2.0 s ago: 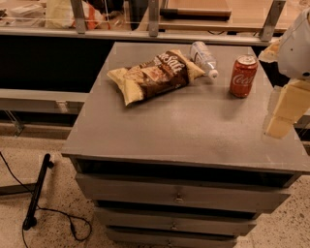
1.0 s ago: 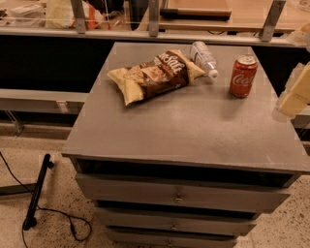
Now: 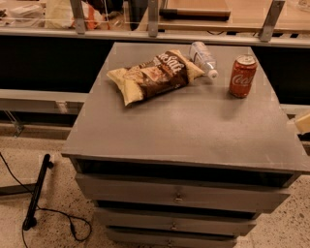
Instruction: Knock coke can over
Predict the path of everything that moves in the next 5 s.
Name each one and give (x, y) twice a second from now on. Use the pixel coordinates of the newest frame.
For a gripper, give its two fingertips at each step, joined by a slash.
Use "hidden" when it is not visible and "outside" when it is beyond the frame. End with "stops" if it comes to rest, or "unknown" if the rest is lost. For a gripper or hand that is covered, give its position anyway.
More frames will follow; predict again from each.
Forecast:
robot gripper: (290, 127)/(308, 61) (297, 125)/(308, 67) (284, 114)/(308, 64) (269, 102)/(308, 60) (255, 101)/(308, 66) (244, 103)/(308, 76) (233, 102)/(301, 81) (223, 98)/(289, 74) (218, 93)/(280, 67) (223, 86)/(284, 62) (225, 88)/(283, 64)

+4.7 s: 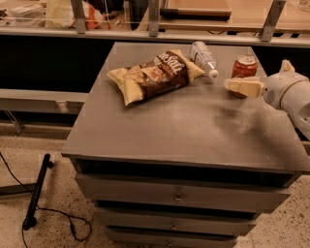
red coke can: (243, 77) (243, 77) (243, 77) (243, 77) (243, 77) (244, 76) (246, 74) (251, 54) (262, 45) (271, 30) (262, 34)
robot gripper: (225, 84)/(285, 61) (225, 90)/(282, 66) (223, 95)/(275, 71) (215, 93)/(263, 66) (217, 88)/(251, 68) (222, 84)/(244, 70) (227, 83)/(244, 69) (233, 69)/(248, 52) (242, 65)/(259, 44) (247, 50)/(268, 29) (243, 55)/(258, 32)

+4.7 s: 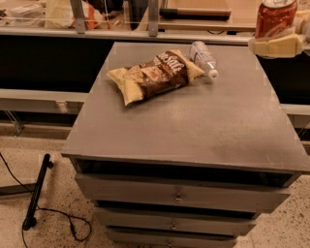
red coke can: (275, 26) (256, 39) (238, 51) (224, 64) (227, 70) (233, 75) (239, 80) (235, 92) (232, 108) (231, 124) (229, 141)
robot gripper: (249, 46)/(271, 24) (240, 59)/(252, 35) (232, 72)/(232, 46) (226, 84)/(217, 57) (233, 88)/(218, 62) (241, 92)/(222, 67) (248, 97)/(225, 74) (242, 108)/(221, 86) (241, 123)/(218, 101) (241, 139)/(217, 115) (241, 155)/(216, 130)

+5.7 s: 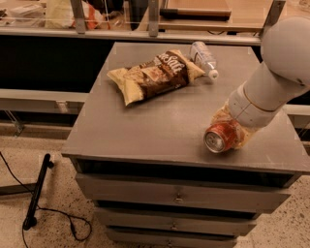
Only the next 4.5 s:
red coke can: (223, 135) (215, 101) (212, 91) (214, 92) (213, 97) (212, 103) (211, 108) (214, 109) (217, 120) (217, 120)
robot gripper: (234, 148)/(212, 125) (223, 115)/(205, 92) (220, 105)/(204, 82) (222, 106)/(205, 84) (222, 110)/(205, 88) (221, 117)/(204, 94) (222, 122)/(204, 97) (229, 123)/(202, 89) (243, 123)/(199, 69) (252, 107)/(213, 48)

